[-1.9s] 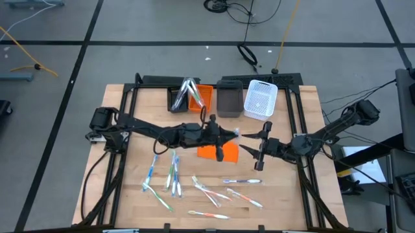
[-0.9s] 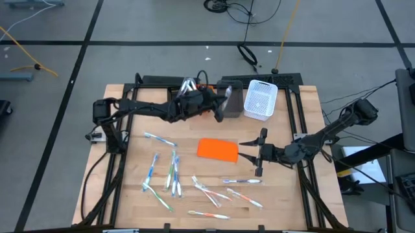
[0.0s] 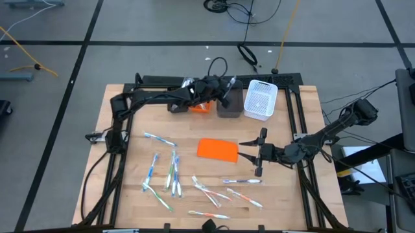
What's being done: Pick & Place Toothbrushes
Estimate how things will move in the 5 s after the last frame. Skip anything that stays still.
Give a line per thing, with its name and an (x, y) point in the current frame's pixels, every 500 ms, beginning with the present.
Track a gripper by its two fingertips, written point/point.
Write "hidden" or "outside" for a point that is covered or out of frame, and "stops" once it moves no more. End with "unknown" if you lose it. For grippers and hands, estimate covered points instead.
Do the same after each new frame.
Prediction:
pink wrapped toothbrush: (213, 193) (213, 193) (213, 193) (213, 193) (213, 193) (213, 193) (213, 193) (213, 193) (213, 193) (215, 186) (217, 171)
robot's left gripper: (228, 89)/(228, 89) (226, 92)/(226, 92) (226, 92)/(227, 94) (224, 92)/(228, 95) (212, 111)/(215, 116) (204, 143)/(206, 148) (191, 173)/(193, 178) (201, 185)/(201, 191) (200, 184)/(200, 190) (201, 187)/(201, 188) (204, 181)/(204, 182)

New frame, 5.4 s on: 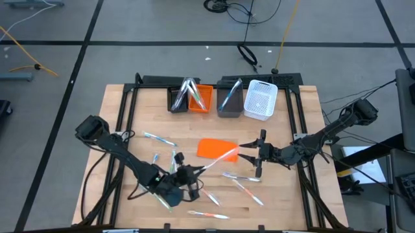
pink wrapped toothbrush: (219, 159) (227, 152) (234, 151) (235, 152) (236, 152) (245, 135) (254, 117) (263, 100) (263, 96) stops
robot's left gripper: (206, 168)/(206, 168) (212, 162)/(213, 162) (219, 161)/(220, 161) (221, 160)/(221, 161) (219, 156)/(222, 165) (215, 155)/(220, 167) (216, 158)/(220, 170) (216, 156)/(220, 168) (218, 153)/(222, 165) stops
robot's right gripper: (238, 154)/(239, 146) (237, 156)/(238, 148) (236, 156)/(235, 148) (232, 153)/(232, 152) (232, 152)/(232, 151) (243, 136)/(243, 136) (253, 114)/(254, 114) (258, 100)/(259, 99) (259, 98)/(259, 98) (253, 100)/(253, 100) (251, 99)/(252, 99)

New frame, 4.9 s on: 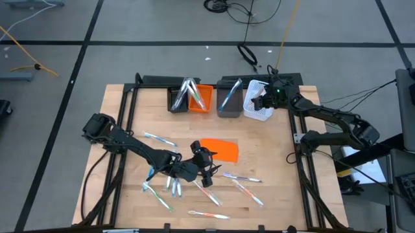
robot's right gripper: (251, 99)/(252, 99) (251, 99)/(256, 97) (260, 86)/(266, 85) (259, 88)/(264, 85) (247, 118)/(249, 114) (247, 156)/(248, 151) (247, 183)/(246, 177) (245, 194)/(245, 188) (244, 194)/(244, 188) (245, 194)/(245, 188) (244, 189)/(245, 186)

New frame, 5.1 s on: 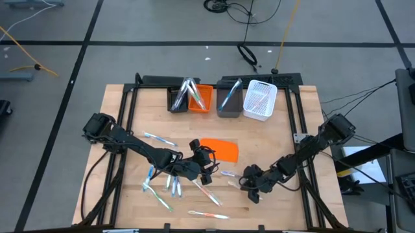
orange wrapped toothbrush: (246, 191) (247, 187) (242, 172) (236, 157) (232, 151) (231, 150) (231, 152) (230, 154) (228, 150) (227, 139) (226, 128)
robot's left gripper: (216, 151)/(220, 163) (216, 151)/(220, 163) (219, 151)/(223, 163) (224, 155)/(228, 167) (229, 149)/(232, 161) (234, 152)/(235, 158) (234, 156)/(234, 156) (232, 158)/(232, 158) (228, 155)/(228, 155) (218, 138)/(218, 138) (220, 131)/(220, 131)
robot's right gripper: (244, 188)/(244, 187) (242, 186)/(242, 186) (238, 172)/(238, 172) (235, 155)/(235, 155) (232, 152)/(232, 152) (232, 150)/(232, 150) (232, 150)/(232, 150) (231, 153)/(232, 148) (229, 157)/(231, 145) (228, 154)/(230, 144) (226, 148)/(229, 138)

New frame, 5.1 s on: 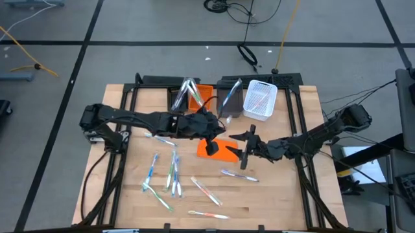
orange wrapped toothbrush: (226, 126) (231, 133) (233, 131) (234, 130) (243, 112) (252, 97) (256, 97) (257, 101) stops
robot's left gripper: (223, 131)/(223, 131) (229, 136)/(229, 136) (229, 136)/(229, 136) (225, 135)/(226, 138) (219, 139)/(222, 149) (218, 152)/(220, 162) stops
robot's right gripper: (226, 146)/(229, 137) (225, 140)/(228, 133) (226, 138)/(226, 137) (227, 135)/(227, 134) (238, 118)/(239, 117) (249, 103)/(250, 103) (258, 101)/(259, 101) (264, 105)/(265, 105) (263, 106)/(267, 105) (253, 108)/(255, 106) (242, 136)/(243, 134)

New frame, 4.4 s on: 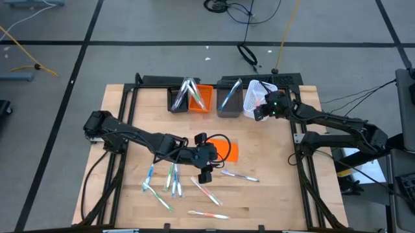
dark blue wrapped toothbrush: (240, 176) (240, 176) (240, 176) (240, 176) (240, 176) (241, 175) (241, 176) (241, 175) (239, 166) (237, 158) (236, 153)
robot's left gripper: (218, 154)/(219, 164) (218, 154)/(219, 164) (218, 154)/(219, 164) (218, 154)/(219, 164) (217, 154)/(218, 164) (217, 154)/(218, 164) (217, 154)/(218, 164) (217, 154)/(218, 164) (217, 154)/(218, 164) (219, 154)/(221, 164) (227, 148)/(229, 158)
robot's right gripper: (257, 107)/(260, 106) (242, 128)/(243, 126) (248, 165)/(248, 162) (249, 175)/(249, 172) (243, 180)/(243, 176) (243, 179)/(243, 175) (242, 177)/(243, 173) (244, 180)/(244, 176) (244, 178)/(244, 177) (240, 163)/(240, 162) (238, 155)/(239, 154)

